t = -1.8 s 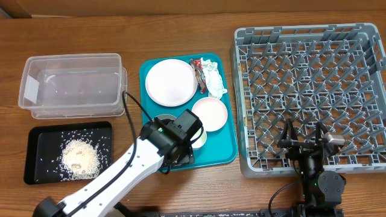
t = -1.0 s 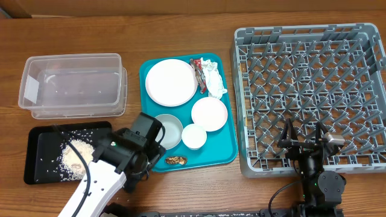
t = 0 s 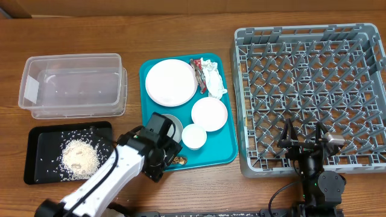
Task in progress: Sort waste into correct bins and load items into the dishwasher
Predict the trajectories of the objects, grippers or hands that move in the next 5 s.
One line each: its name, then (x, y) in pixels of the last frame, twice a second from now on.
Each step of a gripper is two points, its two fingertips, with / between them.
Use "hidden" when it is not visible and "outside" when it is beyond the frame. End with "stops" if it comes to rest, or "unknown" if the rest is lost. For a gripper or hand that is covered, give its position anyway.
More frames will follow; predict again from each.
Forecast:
brown food scrap: (176, 160) (176, 160) (177, 160) (177, 160) (179, 160) (176, 162) (166, 161) hidden (87, 160) stops
robot's left gripper: (162, 172)/(176, 151) (166, 166)/(179, 149) (169, 167)/(180, 153) (168, 164)/(177, 150) (173, 162)/(181, 151) (172, 160)/(175, 155) (167, 162)/(170, 158) (131, 150)/(135, 143) (79, 160)/(78, 151) (71, 173)/(70, 150) (91, 133)/(106, 111)

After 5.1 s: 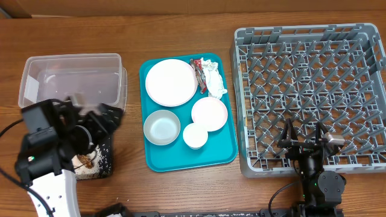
robot's left gripper: (106, 129)/(124, 111) (152, 134)/(176, 134) (147, 133)/(178, 127) (149, 134)/(180, 126) (151, 116)/(182, 106) (152, 117)/(183, 107) (157, 120)/(187, 110) (164, 124)/(194, 113) (167, 124)/(194, 114) (170, 119)/(198, 111) (161, 112)/(184, 108)

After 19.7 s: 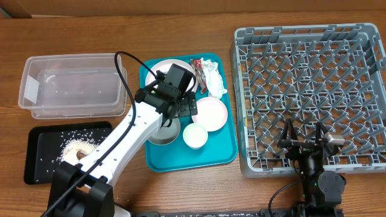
robot's left gripper: (160, 109)/(189, 104) (160, 109)/(189, 104) (160, 109)/(189, 104) (160, 109)/(189, 104) (160, 109)/(189, 104) (160, 109)/(189, 104) (170, 121)/(199, 116) (161, 113)/(190, 107) (159, 108)/(188, 102) (158, 110)/(187, 105) (157, 113)/(185, 108)

